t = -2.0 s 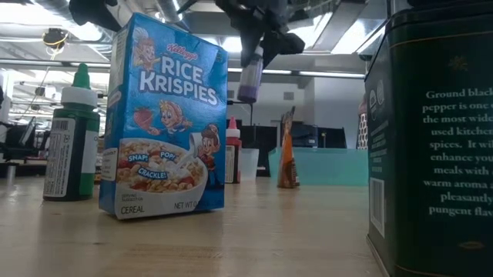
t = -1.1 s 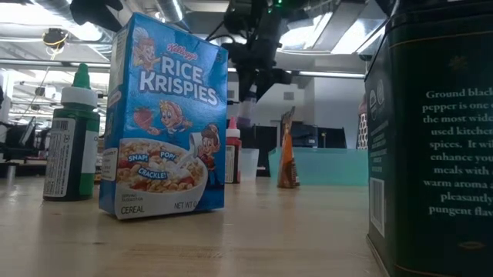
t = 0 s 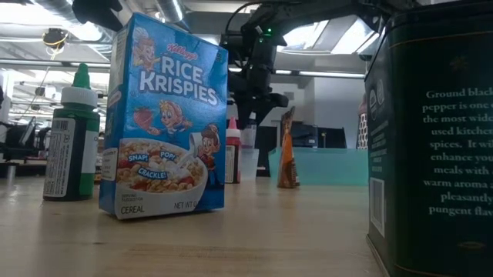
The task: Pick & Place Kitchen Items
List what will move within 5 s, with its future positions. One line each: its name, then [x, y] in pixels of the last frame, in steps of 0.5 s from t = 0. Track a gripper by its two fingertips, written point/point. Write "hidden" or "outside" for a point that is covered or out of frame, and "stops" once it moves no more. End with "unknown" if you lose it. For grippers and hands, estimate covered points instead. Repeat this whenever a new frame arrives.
purple squeeze bottle: [248, 137] [250, 152] [248, 155] stops
robot's left gripper: [124, 32]/[121, 12] [124, 32]/[122, 11] [124, 33]/[125, 13] [123, 34]/[124, 11] [124, 34]/[124, 13] [120, 32]/[117, 7] [118, 31]/[114, 5] [119, 31]/[113, 5] [117, 32]/[115, 4] [122, 35]/[123, 11] [127, 42]/[129, 22]
robot's right gripper: [244, 127]/[253, 129] [246, 140]/[255, 141] [243, 149]/[253, 150] [241, 148]/[255, 150] [244, 145]/[260, 147] [242, 102]/[258, 109] [264, 14]/[278, 22] outside outside outside [460, 25]/[485, 44]

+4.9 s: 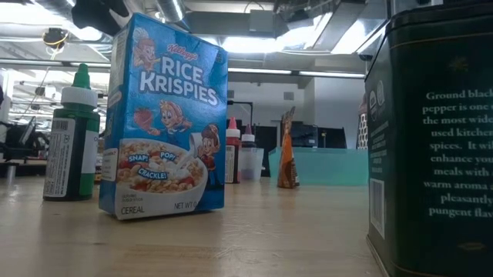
yellow Corn Pops cereal box: hidden hidden hidden hidden hidden hidden hidden [371, 55] [357, 75] [332, 107] [322, 127]
robot's left gripper: [125, 39]/[127, 18] [132, 49]/[135, 32] [139, 30]/[136, 3] [135, 22]/outside [135, 22]/outside [134, 22]/outside [129, 26]/outside [116, 25]/outside [112, 29]/outside [106, 37]/[91, 13] [106, 38]/[95, 18]
robot's right gripper: [457, 14]/[480, 36] [476, 53]/outside [474, 89]/outside [478, 118]/outside [481, 128]/outside [491, 129]/outside [480, 85]/[491, 89] [411, 29]/[422, 35] [337, 68]/[345, 71] [323, 102]/[330, 104] [321, 117]/[328, 119]

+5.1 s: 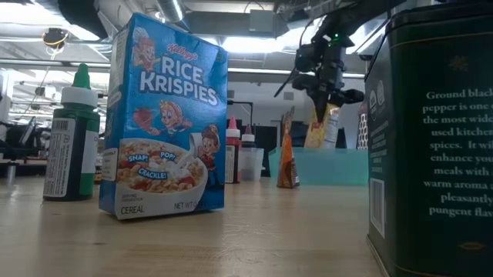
yellow Corn Pops cereal box: [321, 130] [318, 138] [318, 142] [319, 143] [323, 145] [327, 153] [322, 153] [321, 153] [319, 153] stops
robot's left gripper: [106, 38]/[95, 18] [105, 38]/[94, 17] [104, 39]/[94, 17] [105, 40]/[99, 19] [112, 45]/[113, 27] [116, 48]/[117, 32] [121, 45]/[123, 28] stops
robot's right gripper: [321, 119]/[328, 121] [317, 129]/[324, 130] [315, 129]/[321, 131] [321, 131]/[322, 131] [324, 131]/[322, 131] [327, 140]/[325, 140] [323, 140]/[321, 140] [323, 140]/[321, 140] [321, 140]/[319, 140] stops

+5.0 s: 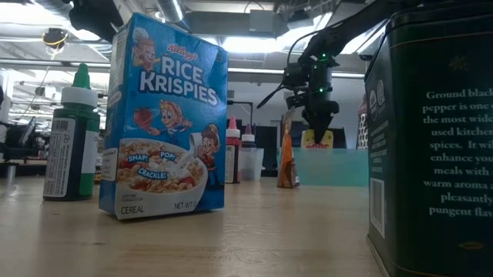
robot's left gripper: [121, 45]/[122, 27] [121, 45]/[121, 27] [120, 44]/[120, 26] [119, 44]/[118, 25] [118, 45]/[117, 26] [114, 44]/[111, 25] [114, 45]/[111, 25] [109, 44]/[106, 20] stops
robot's right gripper: [318, 140]/[315, 140] [317, 140]/[314, 140] [314, 140]/[311, 138] [311, 138]/[306, 134] [289, 107]/[286, 103] [272, 63]/[274, 64] [281, 5]/[281, 33] outside outside outside outside

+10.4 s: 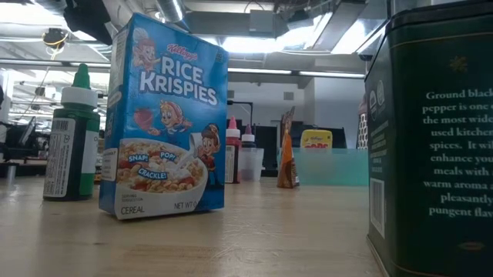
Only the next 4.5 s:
red squeeze bottle: hidden hidden [307, 25] [290, 62] [275, 94] [265, 106] [257, 112] [254, 130] [256, 141] [253, 150]
robot's left gripper: [112, 45]/[108, 24] [111, 45]/[108, 24] [108, 47]/[104, 28] [115, 48]/[114, 34] [117, 48]/[117, 35] [113, 69]/[114, 61] [128, 60]/[129, 48] stops
robot's right gripper: outside outside/[412, 5] [307, 9]/[314, 18] [282, 44]/[287, 50] [277, 92]/[281, 95] [266, 98]/[269, 100] [258, 103]/[261, 104] [256, 121]/[259, 122] [258, 128]/[261, 130] [254, 136]/[257, 138]

